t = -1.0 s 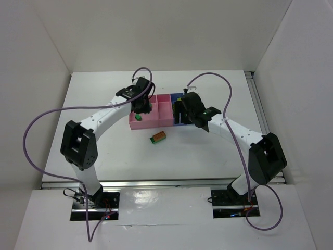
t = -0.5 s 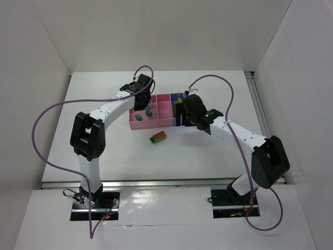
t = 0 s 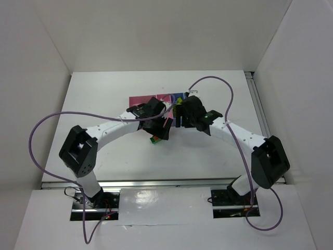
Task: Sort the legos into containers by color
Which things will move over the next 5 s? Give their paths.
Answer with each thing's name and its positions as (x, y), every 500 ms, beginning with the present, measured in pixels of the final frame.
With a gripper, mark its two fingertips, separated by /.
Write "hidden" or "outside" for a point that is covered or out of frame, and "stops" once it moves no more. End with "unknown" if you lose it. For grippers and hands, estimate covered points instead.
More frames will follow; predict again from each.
brown lego brick: (159, 136) hidden hidden (162, 129) (164, 122) (164, 120) (164, 120) (164, 120) (164, 119) (152, 110) (129, 107)
green lego brick: (155, 140) (158, 140) (158, 140) (158, 137) (161, 130) (162, 128) (162, 128) (162, 128) (161, 128) (152, 118) (131, 115)
green lego brick: hidden hidden (165, 135) (165, 131) (168, 123) (169, 121) (169, 121) (168, 121) (168, 122) hidden hidden
left gripper: (156, 135)/(167, 140) (157, 136)/(165, 142) (158, 137)/(164, 141) (158, 133)/(163, 136) (161, 127)/(165, 126) (163, 125)/(165, 123) (163, 126)/(165, 123) (163, 126)/(165, 124) (162, 126)/(164, 123) (152, 116)/(154, 115) (131, 112)/(133, 110)
right gripper: (177, 127)/(185, 127) (184, 125)/(191, 126) (185, 125)/(192, 126) (187, 124)/(193, 126) (177, 124)/(184, 126) (172, 123)/(177, 125) (170, 123)/(173, 124) (168, 122)/(170, 124) (166, 121)/(168, 123) (165, 119)/(167, 121) (152, 107)/(155, 108)

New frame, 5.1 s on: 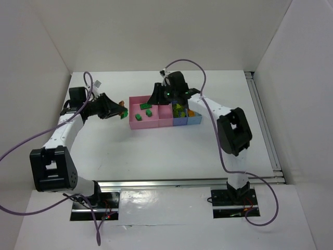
brown lego brick: (122, 106) (122, 105) (138, 107) (142, 108) (142, 108) (139, 107) (130, 102) (130, 101) (146, 100) (162, 104) (161, 108)
green lego brick: (124, 114) (124, 114) (139, 116) (141, 117) (142, 117) (145, 118) (148, 107) stops
left gripper: (124, 111)/(127, 109) (124, 111)/(127, 108) (138, 113)/(141, 111) (141, 115)/(144, 113) (141, 114)/(143, 113) (138, 113)/(141, 111) (131, 108)/(134, 105) (131, 107)/(134, 104) (147, 106)/(151, 103) (160, 105)/(167, 103) (158, 105)/(169, 103)
right gripper: (147, 103)/(151, 104) (145, 107)/(154, 108) (144, 123)/(147, 124) (142, 121)/(144, 123) (141, 118)/(143, 120) (144, 119)/(147, 121) (146, 107)/(149, 109) (149, 102)/(158, 102) (173, 104)/(182, 106) (198, 106)/(207, 110) (200, 106)/(210, 110)

